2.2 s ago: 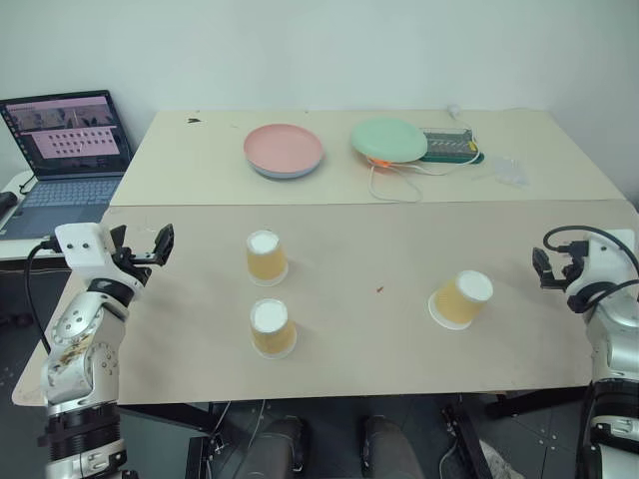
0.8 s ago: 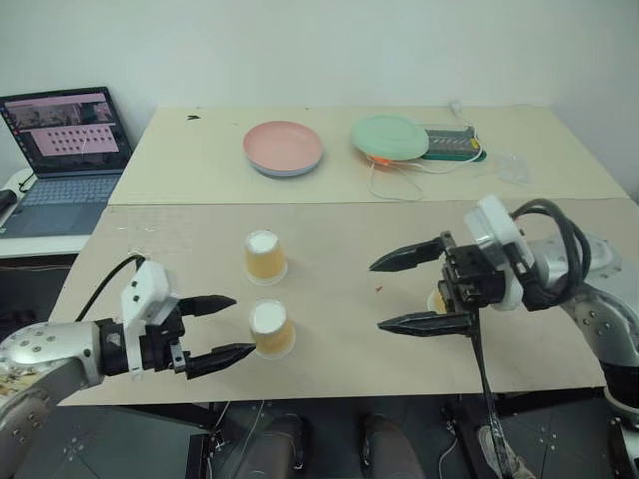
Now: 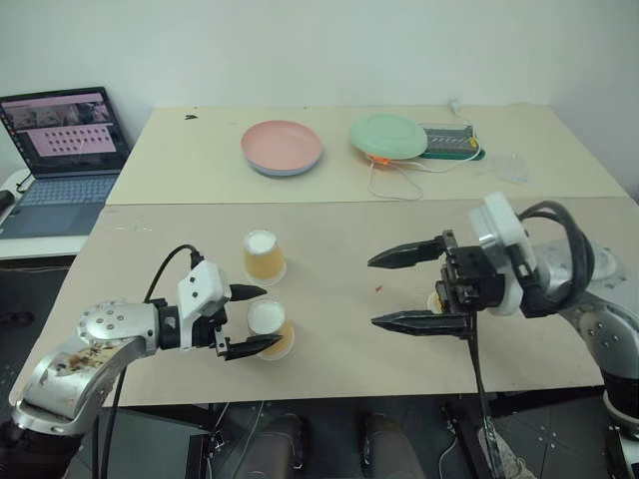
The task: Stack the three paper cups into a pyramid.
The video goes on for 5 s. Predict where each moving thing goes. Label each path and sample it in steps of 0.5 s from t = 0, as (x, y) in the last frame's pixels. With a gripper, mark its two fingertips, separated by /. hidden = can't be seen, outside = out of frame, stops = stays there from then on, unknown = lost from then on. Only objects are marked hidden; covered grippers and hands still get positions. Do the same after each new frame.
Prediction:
yellow paper cup: (271, 328) (277, 317) (328, 304) (371, 297) (381, 295) (382, 295) stops
yellow paper cup: (265, 257) (265, 257) (275, 250) (286, 243) (291, 241) stops
left gripper: (268, 291)/(283, 336) (274, 287)/(288, 320) (328, 276)/(341, 308) (374, 268)/(385, 301) (377, 246)/(390, 285) (326, 184)/(357, 223) (283, 214)/(323, 226) (272, 225)/(312, 230) (276, 223)/(314, 229) (282, 222)/(320, 231) (279, 222)/(313, 229)
right gripper: (367, 263)/(370, 320) (369, 261)/(369, 316) (374, 259)/(372, 314) (379, 256)/(375, 312) (380, 254)/(375, 310) (379, 253)/(374, 307) (375, 251)/(370, 304) (383, 259)/(375, 309) (392, 259)/(381, 307) (398, 257)/(385, 303) (400, 256)/(386, 301)

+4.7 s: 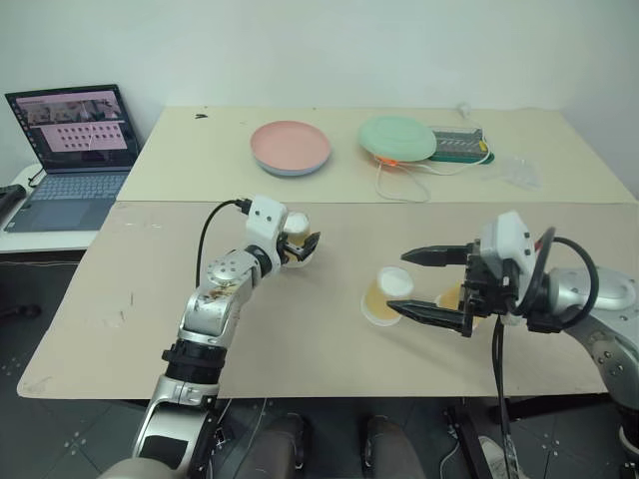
yellow paper cup: (295, 239) (291, 237) (280, 265) (324, 286) (329, 291) (334, 295) stops
left gripper: (284, 223)/(321, 232) (277, 222)/(309, 228) (279, 242)/(298, 265) (327, 262)/(343, 290) (333, 265)/(348, 297) (339, 267)/(352, 304) (340, 268)/(352, 308) (322, 250)/(329, 297) (314, 249)/(320, 297) stops
right gripper: (400, 257)/(386, 302) (400, 255)/(385, 300) (398, 255)/(382, 299) (406, 252)/(386, 295) (409, 251)/(389, 294) (412, 250)/(391, 293) (414, 249)/(394, 292) (463, 243)/(436, 283) (543, 287)/(507, 314) (505, 305)/(473, 328) (485, 281)/(453, 304)

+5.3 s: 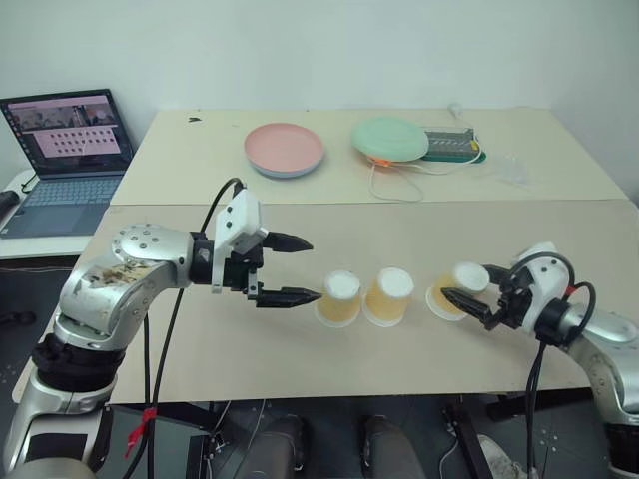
yellow paper cup: (456, 291) (454, 280) (439, 246) (409, 227) (384, 247) (369, 263) stops
left gripper: (313, 246)/(323, 295) (313, 247)/(322, 296) (314, 251)/(322, 300) (315, 255)/(324, 304) (315, 253)/(324, 303) (315, 252)/(325, 302) (315, 252)/(326, 301) (315, 252)/(326, 301) (316, 251)/(326, 300) (315, 248)/(326, 298) (217, 204)/(254, 227)
right gripper: (473, 267)/(440, 289) (470, 257)/(435, 276) (456, 217)/(425, 248) (423, 188)/(399, 239) (391, 210)/(377, 259) (363, 230)/(363, 276) (354, 237)/(361, 281) (354, 232)/(360, 278) (353, 228)/(360, 275) (368, 178)/(374, 232) (507, 154)/(475, 174)

